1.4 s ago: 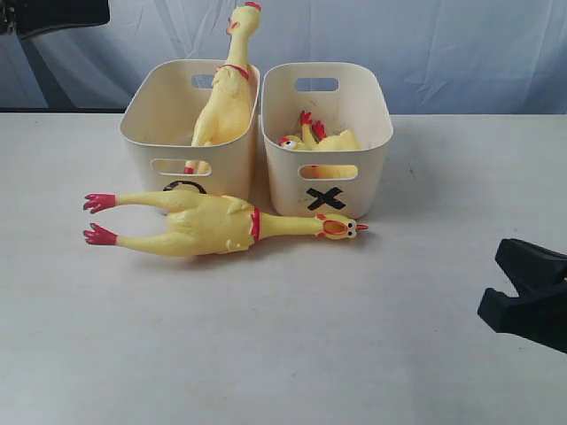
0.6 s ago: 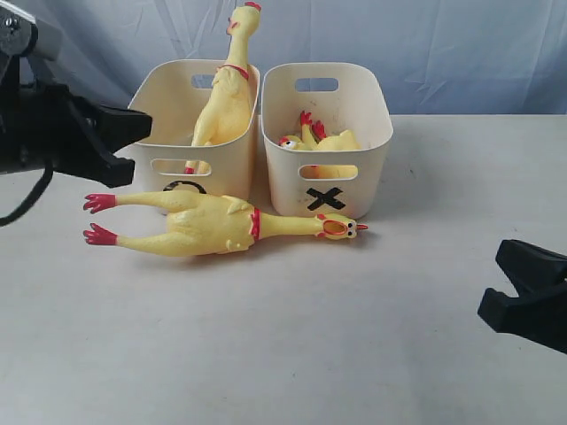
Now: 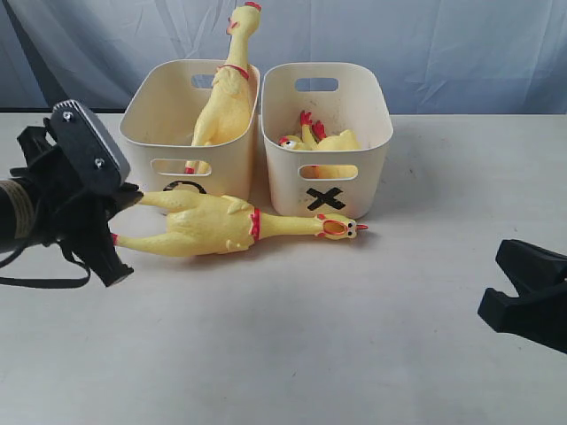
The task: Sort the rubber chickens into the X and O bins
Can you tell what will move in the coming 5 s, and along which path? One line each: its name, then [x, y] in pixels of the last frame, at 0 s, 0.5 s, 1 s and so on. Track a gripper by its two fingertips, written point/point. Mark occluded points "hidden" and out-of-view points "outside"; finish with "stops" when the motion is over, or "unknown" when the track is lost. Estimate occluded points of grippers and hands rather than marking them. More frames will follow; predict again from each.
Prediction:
large yellow rubber chicken: [220, 225] [221, 227] [222, 230] [223, 232] [224, 231] [225, 231] [225, 230] [227, 230] [228, 228] [225, 219] [229, 122]
robot's left gripper: [137, 193]/[139, 197] [155, 234]/[163, 269] [169, 234]/[173, 270] [159, 241]/[162, 273] [161, 218]/[157, 266] [164, 217]/[161, 263] [166, 225]/[163, 269] [166, 239]/[164, 255] [168, 231]/[167, 244] [159, 223]/[159, 237] [165, 159]/[171, 172]

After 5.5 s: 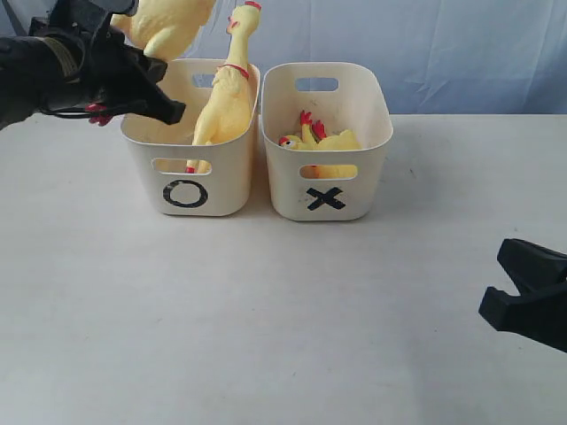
large yellow rubber chicken: [173, 16] [191, 7] [197, 28] [184, 49] [178, 63] [178, 70] [179, 74] [178, 78] [179, 96] stops
robot's left gripper: [155, 62]/[166, 69] [191, 35]/[201, 38] [208, 70]/[217, 70] [200, 95]/[208, 93] [190, 113]/[199, 111] [184, 113]/[205, 109] [183, 116]/[206, 112] [179, 117]/[203, 113] [172, 119]/[207, 113] [168, 72]/[189, 68] [160, 72]/[160, 72]

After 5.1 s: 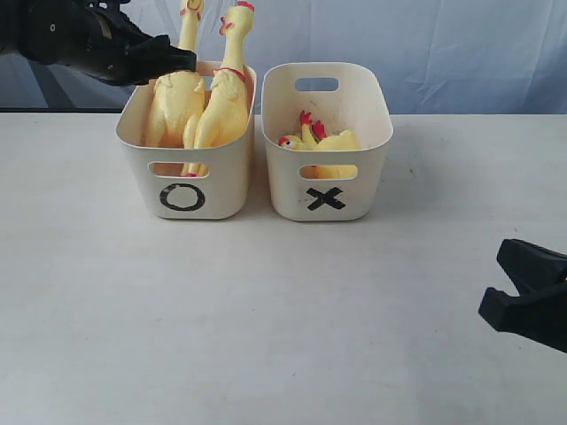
robot's left gripper: [158, 71]/[158, 71] [142, 92]/[142, 92] [79, 45]/[79, 45] outside outside outside outside outside stops
robot's right gripper: [505, 248]/[505, 248] [505, 248]/[505, 248] [505, 248]/[505, 248] [505, 248]/[505, 248] [505, 248]/[505, 248] [505, 248]/[505, 248] [513, 241]/[513, 241] outside outside stops

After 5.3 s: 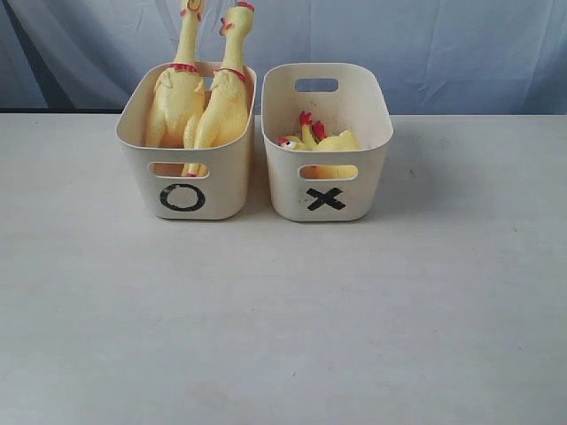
robot's right gripper: outside [480, 418]/[480, 418] outside [491, 406]/[491, 406] outside outside stops

